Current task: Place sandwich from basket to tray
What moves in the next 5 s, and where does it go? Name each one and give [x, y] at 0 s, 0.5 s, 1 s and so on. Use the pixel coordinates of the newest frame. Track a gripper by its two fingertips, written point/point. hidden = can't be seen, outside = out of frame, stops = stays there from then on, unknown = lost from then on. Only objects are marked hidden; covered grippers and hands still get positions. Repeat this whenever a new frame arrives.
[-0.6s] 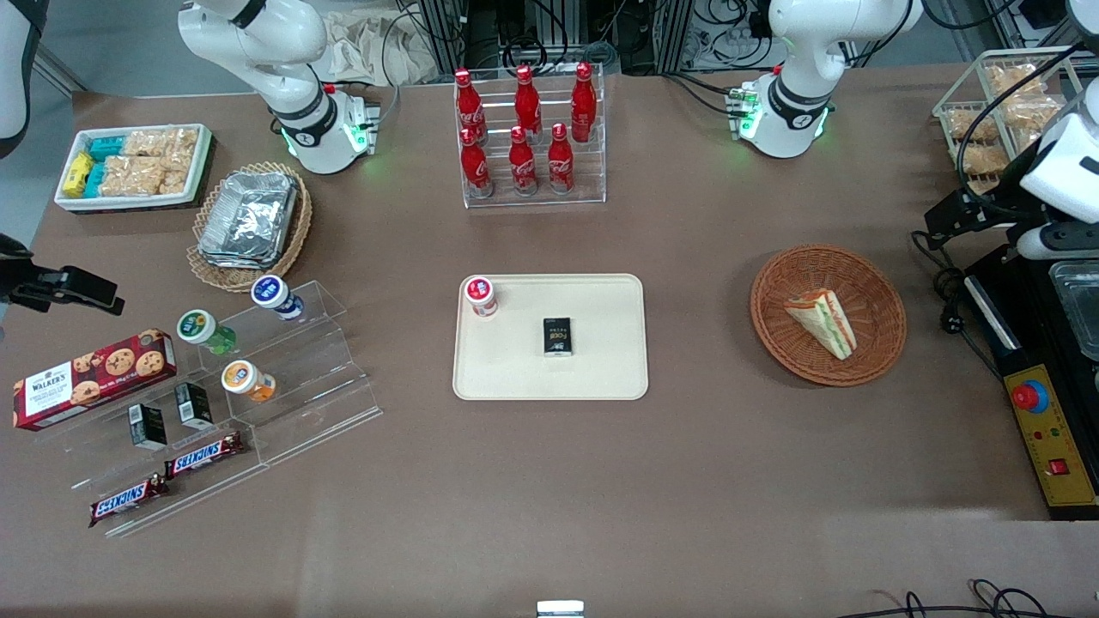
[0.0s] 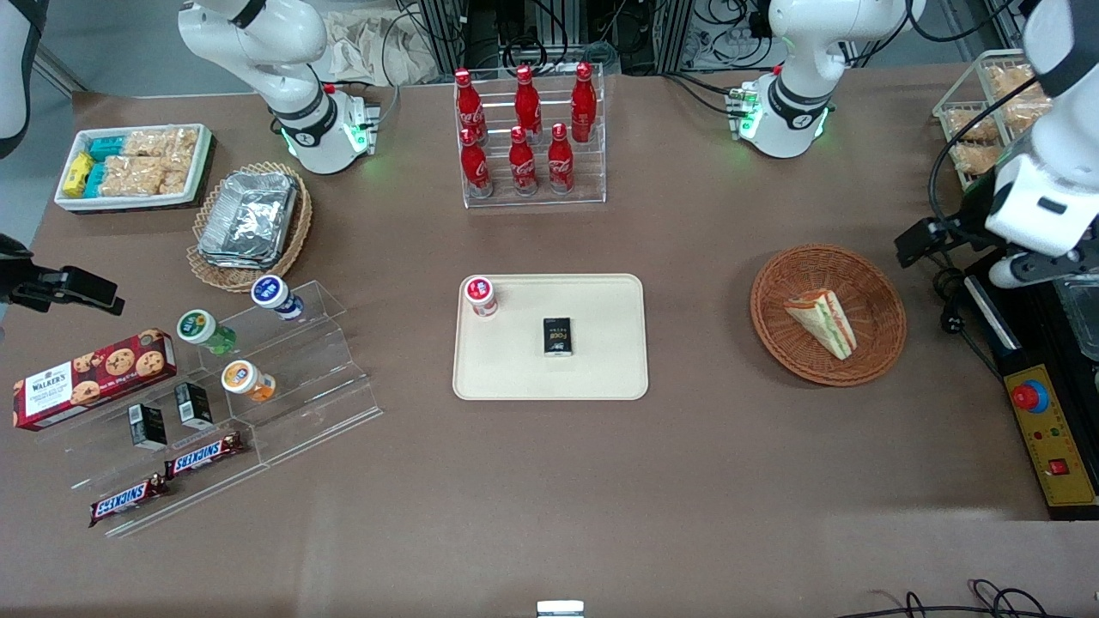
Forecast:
wrapped triangular sandwich: [824, 321] [824, 321] [824, 321] [824, 321] [823, 317] [820, 307] [817, 296] [714, 307] [636, 327] [610, 328] [610, 328]
gripper: [902, 264]/[966, 248] [854, 291]/[891, 256] [833, 308]/[862, 274] [817, 321]/[845, 289] [811, 321]/[827, 302] [833, 304]/[842, 294] [840, 278]/[850, 271] [697, 278]/[709, 276] [625, 312]/[635, 312] [606, 311]/[622, 311] [598, 340]/[644, 331]

